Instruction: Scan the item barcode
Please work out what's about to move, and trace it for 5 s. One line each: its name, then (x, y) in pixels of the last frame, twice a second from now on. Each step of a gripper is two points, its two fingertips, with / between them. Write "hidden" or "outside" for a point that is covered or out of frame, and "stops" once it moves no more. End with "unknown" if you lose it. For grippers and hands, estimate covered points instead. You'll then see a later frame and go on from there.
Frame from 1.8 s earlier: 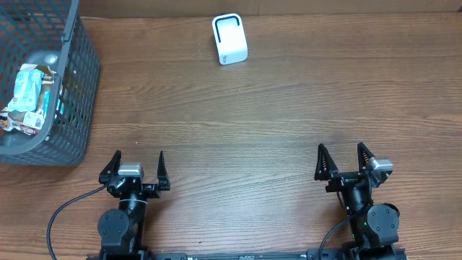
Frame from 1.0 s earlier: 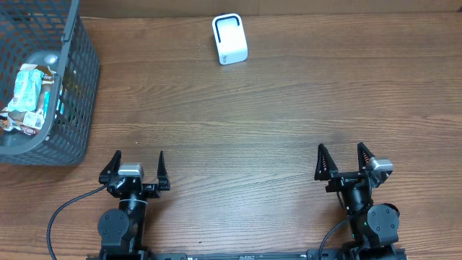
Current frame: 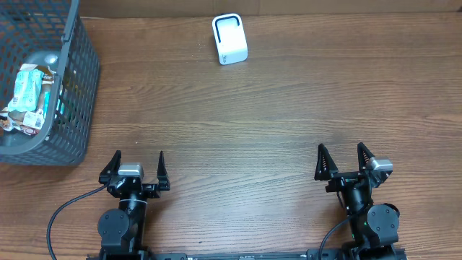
robot's left gripper: (121, 153)/(160, 152) (121, 153)/(160, 152) (121, 152)/(160, 152) (120, 152)/(159, 151) (117, 153)/(156, 152) (117, 153)/(156, 151) (71, 155)/(129, 158) (28, 145)/(104, 153) (57, 77)/(123, 87) (82, 57)/(134, 61) (1, 54)/(57, 43)

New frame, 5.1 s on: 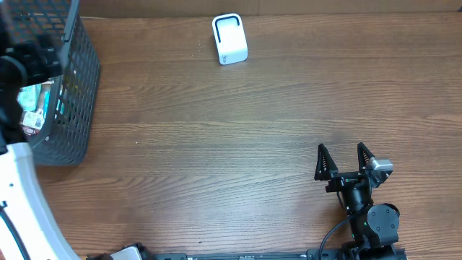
robot's left gripper: outside/(38, 47) outside/(11, 84) (11, 112)/(37, 99) (42, 104)/(66, 96) (40, 106)/(65, 98) (44, 109)/(69, 102) (48, 111)/(70, 103) (54, 110)/(72, 102) (42, 113)/(74, 99) (42, 111)/(75, 98) (51, 118)/(82, 106)

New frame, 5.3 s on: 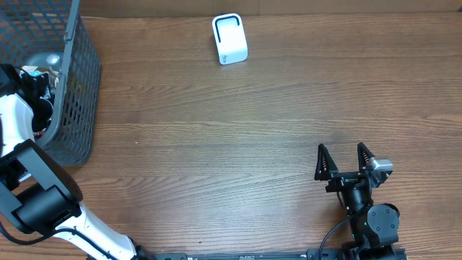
small teal tissue pack: hidden hidden hidden (37, 42) (115, 38) (187, 51) hidden hidden hidden hidden hidden
green-lidded jar: hidden hidden hidden hidden hidden (199, 74) (237, 94) (266, 112) (282, 127) (286, 133) (283, 135)
robot's left gripper: (57, 120)/(83, 110) (59, 118)/(78, 110) (10, 79)/(36, 72) (36, 61)/(62, 54) (106, 52)/(132, 51) (176, 63)/(200, 65) (228, 86)/(249, 87) (261, 111)/(281, 114) (275, 122)/(296, 126) (273, 130)/(293, 133) (271, 131)/(292, 133)

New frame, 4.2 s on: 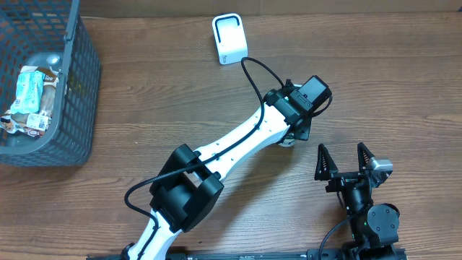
green-lidded jar: (288, 132) (285, 134) (282, 135) stops
robot's left gripper: (277, 125)/(298, 127) (272, 131)/(292, 133) (271, 130)/(291, 133) (270, 130)/(290, 133) (266, 131)/(291, 134) (263, 130)/(293, 134) (260, 114)/(291, 117) (263, 115)/(279, 116) (266, 124)/(280, 126) (266, 129)/(278, 131) (269, 133)/(276, 134)

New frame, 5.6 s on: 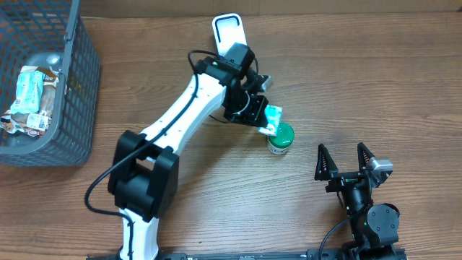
small teal tissue pack: (271, 120) hidden hidden (214, 126) (210, 128) (199, 131) (199, 131) (200, 131) (200, 132) (197, 119) (200, 118)
robot's left gripper: (263, 124)/(264, 124) (220, 125)/(220, 125) (214, 130)/(214, 130) (208, 133)/(211, 135) (207, 128)/(216, 132) (207, 115)/(225, 121) (183, 116)/(200, 117) (186, 126)/(197, 126) (197, 131)/(197, 131) (188, 113)/(188, 113) (204, 114)/(204, 114)

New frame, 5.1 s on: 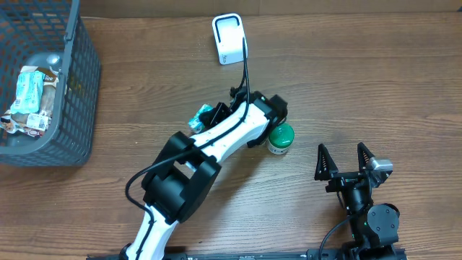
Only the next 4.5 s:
small teal tissue pack: (201, 118) (198, 126) (199, 131) hidden hidden (196, 137) (196, 138) (196, 138) (214, 136) (235, 142)
robot's left gripper: (200, 117)/(200, 117) (194, 126)/(194, 126) (195, 131)/(197, 133) (192, 130)/(200, 134) (186, 114)/(215, 122) (183, 121)/(210, 130) (189, 129)/(211, 138) (196, 139)/(198, 140) (211, 134)/(216, 135) (237, 143)/(243, 144)

